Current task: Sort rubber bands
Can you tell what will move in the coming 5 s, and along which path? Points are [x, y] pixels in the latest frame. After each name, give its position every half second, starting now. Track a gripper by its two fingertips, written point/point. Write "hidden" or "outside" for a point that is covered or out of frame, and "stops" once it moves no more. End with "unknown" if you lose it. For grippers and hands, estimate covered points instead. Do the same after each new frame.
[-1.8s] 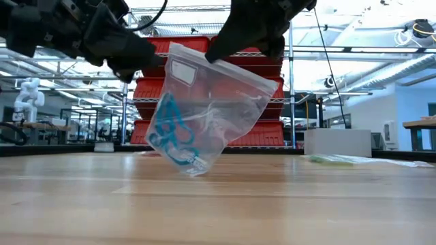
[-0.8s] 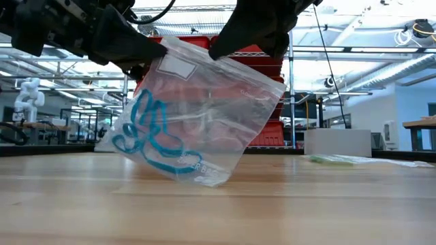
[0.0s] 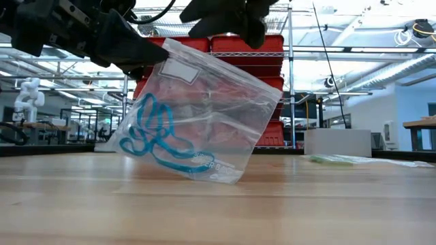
clear zip bag with blue rubber bands: [193, 114] [195, 114] [196, 114] [179, 116] [187, 113] [193, 112] [230, 169] [230, 169] [229, 168] stops
robot's left gripper: [167, 56]/[167, 56] [167, 56]/[167, 56] [168, 53]/[168, 53] [170, 53]/[170, 53] [170, 50]/[170, 50] [170, 52]/[170, 52] [171, 75]/[171, 75] [150, 125]/[152, 126] [147, 143]/[147, 143] [146, 149]/[147, 149] [156, 143]/[156, 143]
robot's right gripper: [182, 18]/[190, 33] [165, 28]/[173, 39] [172, 43]/[174, 45] [193, 62]/[194, 62] [235, 84]/[235, 84] [273, 100]/[273, 100] [281, 103]/[282, 104] [248, 127]/[255, 128] [244, 169]/[245, 168] [227, 128]/[227, 128] [232, 139]/[232, 139]

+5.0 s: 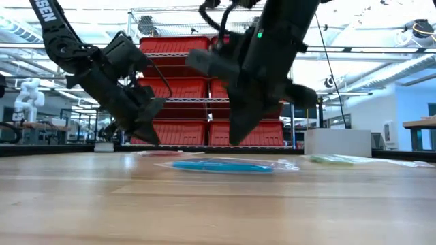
clear zip bag with blue rubber bands: [228, 165] [228, 164] [245, 162] [252, 163] stops
clear zip bag with red rubber bands: [169, 154] [166, 153] [168, 152] [147, 152] [136, 154] [129, 156] [116, 157] [120, 159] stops
clear zip bag with green rubber bands: [361, 161] [361, 161] [361, 161] [361, 161] [361, 161] [361, 161] [361, 161] [361, 161] [361, 161] [365, 161] [374, 161]
robot's left gripper: [156, 143]/[156, 143] [158, 143]/[158, 143] [151, 165]/[151, 165] [120, 170]/[120, 170] [116, 137]/[116, 137] [122, 158]/[122, 158] [106, 161]/[106, 161] [112, 153]/[112, 153] [123, 132]/[123, 132] [126, 114]/[126, 114] [128, 116]/[128, 116]
robot's right gripper: [232, 139]/[232, 139] [232, 163]/[232, 163] [240, 163]/[240, 163] [250, 164]/[250, 164] [241, 147]/[241, 147] [253, 160]/[253, 160] [238, 157]/[238, 157] [251, 115]/[251, 115] [330, 159]/[330, 159] [389, 165]/[389, 165] [395, 134]/[395, 134]

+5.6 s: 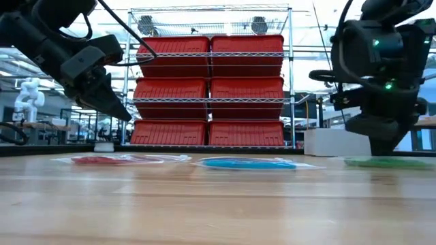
robot's left gripper: [128, 118]/[128, 118] [128, 118]/[128, 118] [123, 123]/[123, 123] [130, 84]/[130, 84] [148, 40]/[148, 40] [125, 28]/[125, 28] [126, 50]/[126, 50] [120, 57]/[120, 57] [117, 65]/[117, 65] [118, 69]/[118, 68] [119, 70]/[119, 70]
robot's right gripper: [377, 164]/[377, 164] [371, 166]/[371, 166] [348, 139]/[348, 139] [328, 106]/[328, 106] [307, 50]/[307, 50] [336, 32]/[336, 32] [325, 39]/[325, 39] [322, 65]/[322, 65] [326, 93]/[326, 93] [326, 94]/[326, 94] [330, 74]/[330, 74]

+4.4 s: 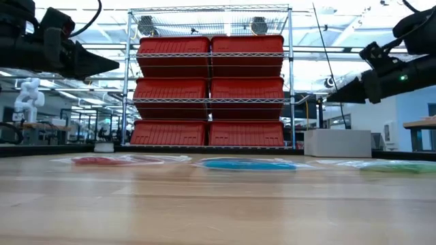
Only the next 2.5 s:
robot's right gripper: [327, 102]/[327, 102] [330, 71]/[330, 71] stops

